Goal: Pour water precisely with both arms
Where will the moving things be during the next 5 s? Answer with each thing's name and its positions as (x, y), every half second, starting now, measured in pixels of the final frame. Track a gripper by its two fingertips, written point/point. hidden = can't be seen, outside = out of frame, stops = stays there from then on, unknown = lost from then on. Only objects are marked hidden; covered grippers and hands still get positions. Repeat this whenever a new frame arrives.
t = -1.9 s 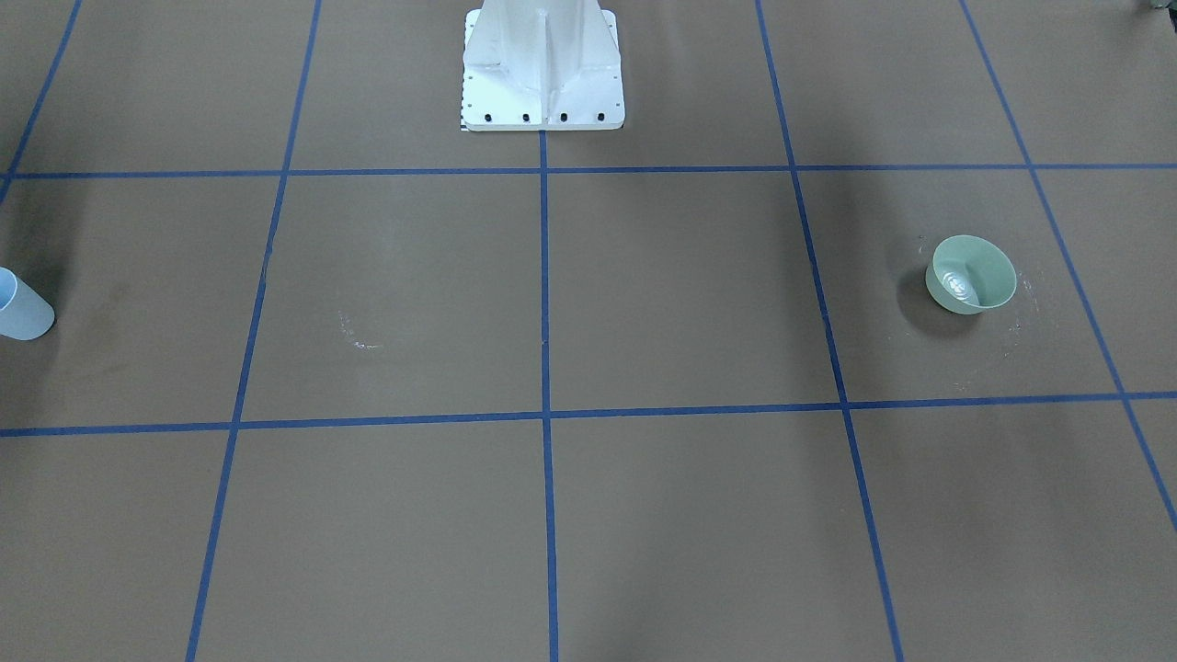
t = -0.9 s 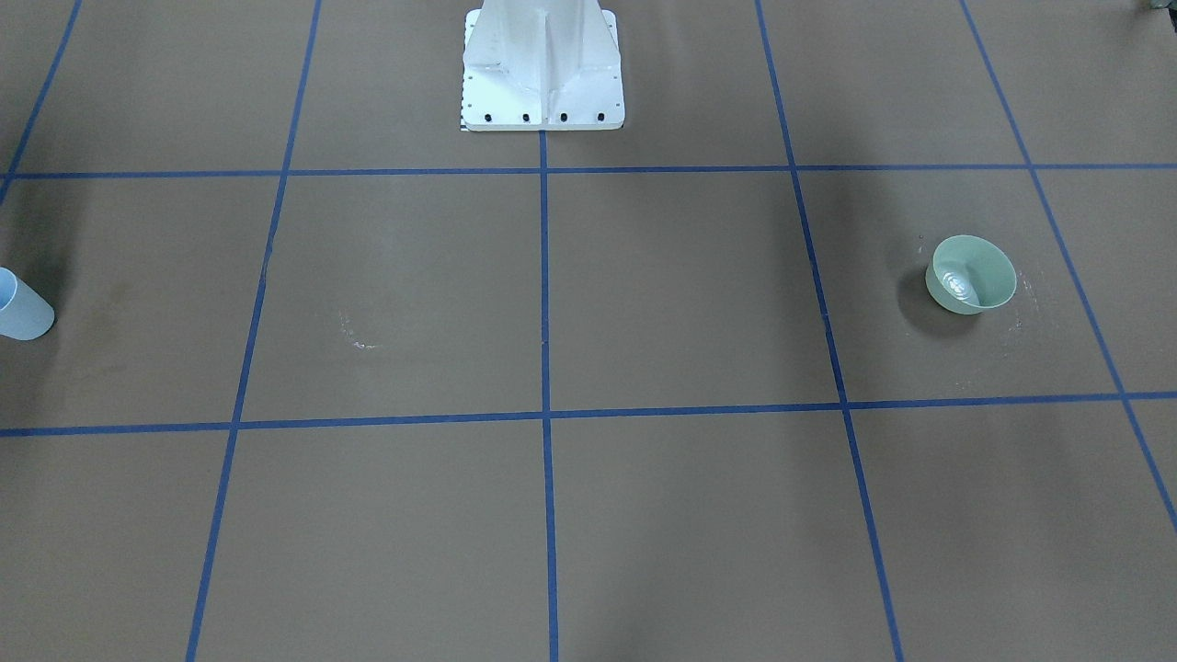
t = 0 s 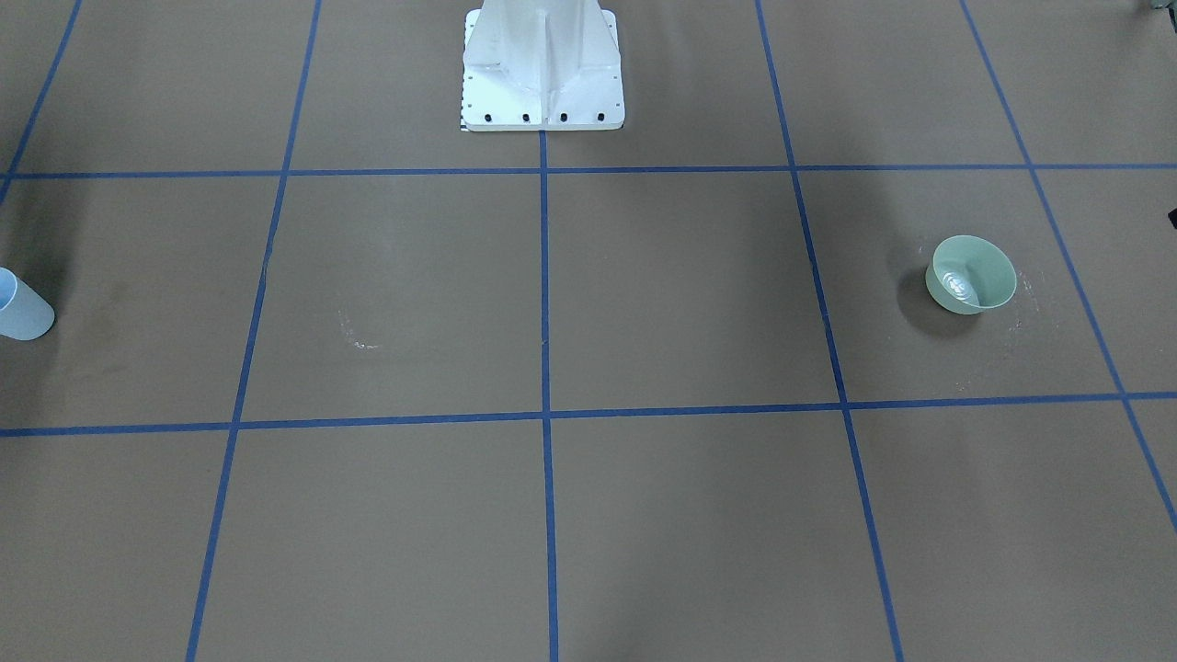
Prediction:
mint green bowl: (971, 274) (971, 274) (971, 274) (971, 274) (971, 274) (965, 268) (950, 251) (906, 248) (769, 288) (631, 327) (562, 346)
robot's left gripper: outside/(1142, 227) (1113, 234)/(1054, 233) (1084, 263)/(1027, 264) (1044, 268)/(989, 268) (1026, 272)/(974, 271) (999, 276)/(992, 276) (976, 261)/(974, 261) (955, 242)/(954, 242) (777, 257)/(775, 257) (626, 307)/(624, 307) (599, 336)/(598, 336)

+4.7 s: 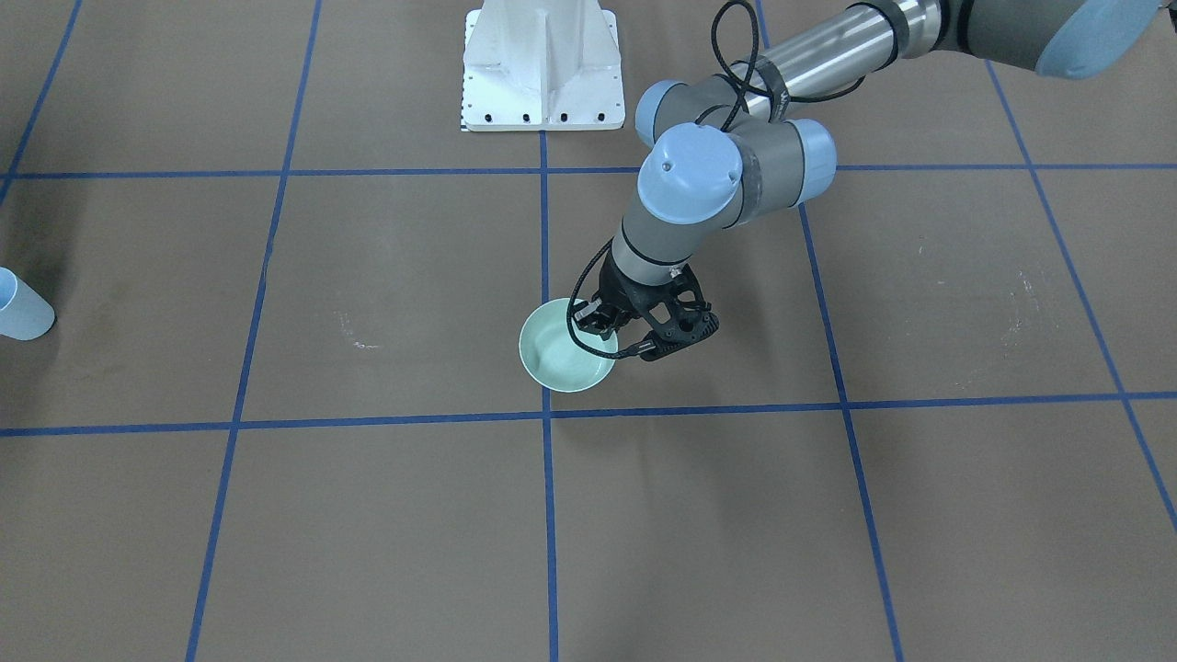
robot's left gripper: (607, 331)/(605, 331) (592, 335)/(590, 336) (584, 331)/(579, 333) (603, 327)/(558, 342) (625, 295)/(560, 316) (644, 274)/(579, 295) (660, 266)/(596, 285) (666, 265)/(603, 285) (666, 264)/(603, 284) (669, 265)/(606, 285) (675, 267)/(613, 287)
robot's right gripper: outside outside outside outside outside outside outside outside outside (14, 236)/outside (33, 252)/outside

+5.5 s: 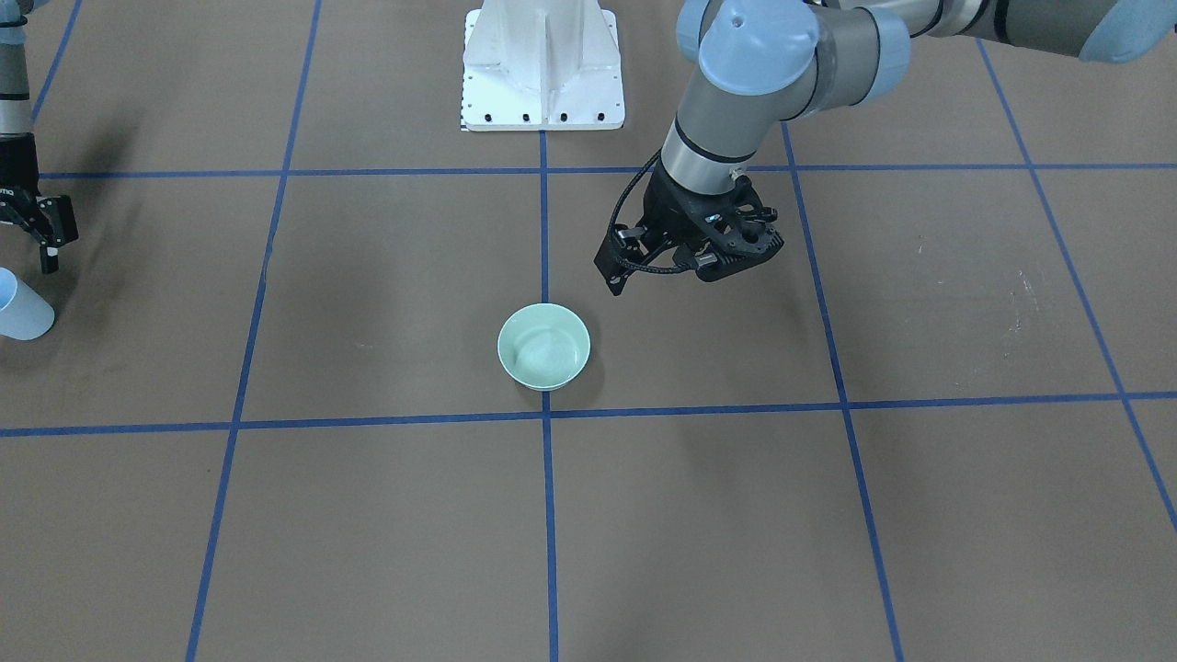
robot's right gripper: (46, 272)/outside (53, 283)/outside (59, 292)/outside (53, 300)/outside (47, 308)/outside (41, 313)/outside (44, 320)/outside (44, 325)/outside (43, 329)/outside (35, 332)/outside (8, 338)/outside

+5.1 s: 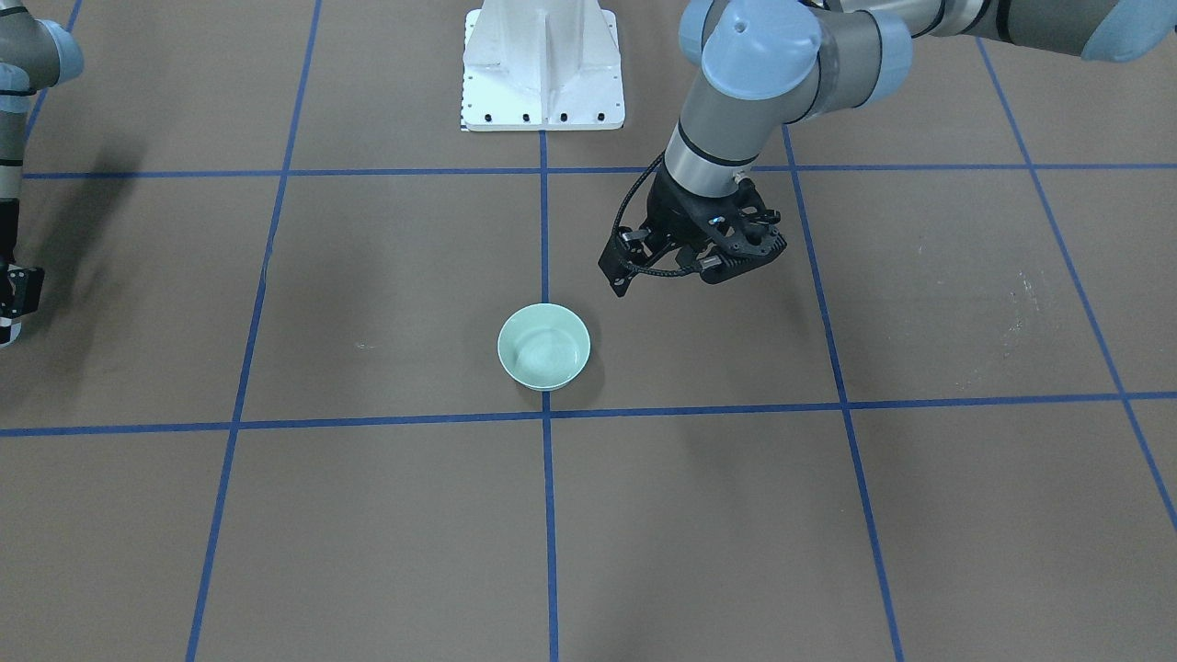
light blue cup: (0, 316) (24, 331) (47, 345) (182, 329) (281, 304) (347, 292) (407, 286) (467, 280) (491, 279) (498, 282) (504, 284)
robot's left gripper: (679, 267)/(619, 289) (686, 265)/(626, 287) (708, 259)/(648, 278) (738, 259)/(676, 274) (804, 268)/(740, 279) (873, 278)/(806, 284) (938, 289)/(868, 294) (968, 292)/(897, 297) (977, 291)/(906, 295) stops
robot's right gripper: outside outside (76, 368)/(2, 379) (231, 340)/(166, 372) (327, 305)/(277, 343) (406, 281)/(367, 320) (480, 273)/(443, 310) (505, 277)/(470, 311) (500, 274)/(467, 308) (509, 269)/(478, 303) (513, 273)/(484, 308)

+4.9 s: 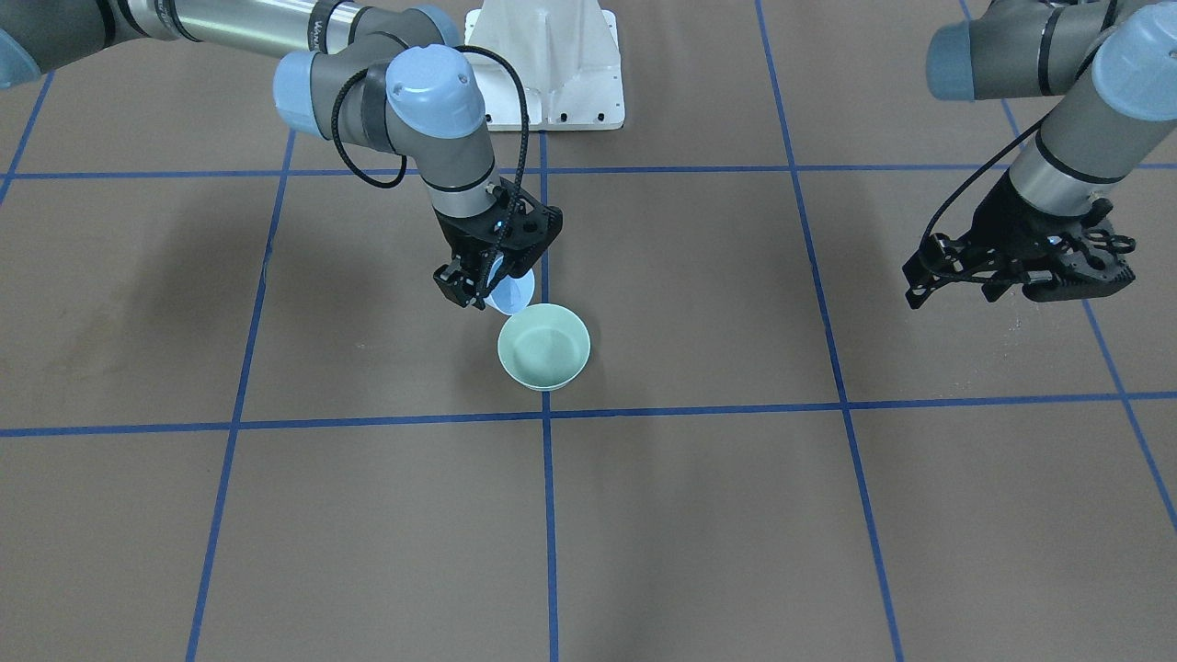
light blue cup: (504, 283) (503, 285) (501, 287) (502, 293) (507, 306) (513, 320) (503, 322) (404, 321) (228, 322) (52, 323) (12, 321)
robot's right gripper: (511, 271)/(481, 306) (523, 281)/(493, 317) (519, 279)/(488, 314) (512, 274)/(481, 309) (521, 280)/(490, 315) (524, 295)/(493, 331) (514, 316)/(477, 352) (422, 314)/(363, 342) (164, 357)/(79, 359) (29, 351)/outside outside

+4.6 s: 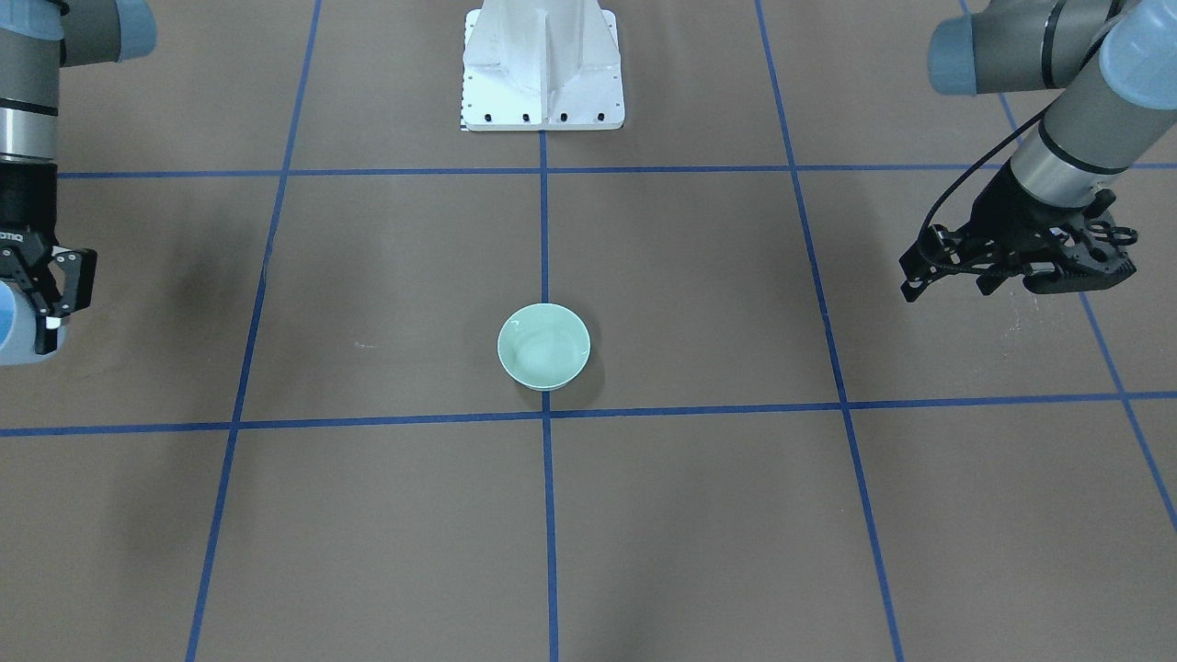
robot's right gripper: (1, 347)/outside outside outside outside (4, 331)/outside (1, 328)/outside (6, 325)/outside (11, 322)/outside (2, 308)/outside (6, 297)/outside outside

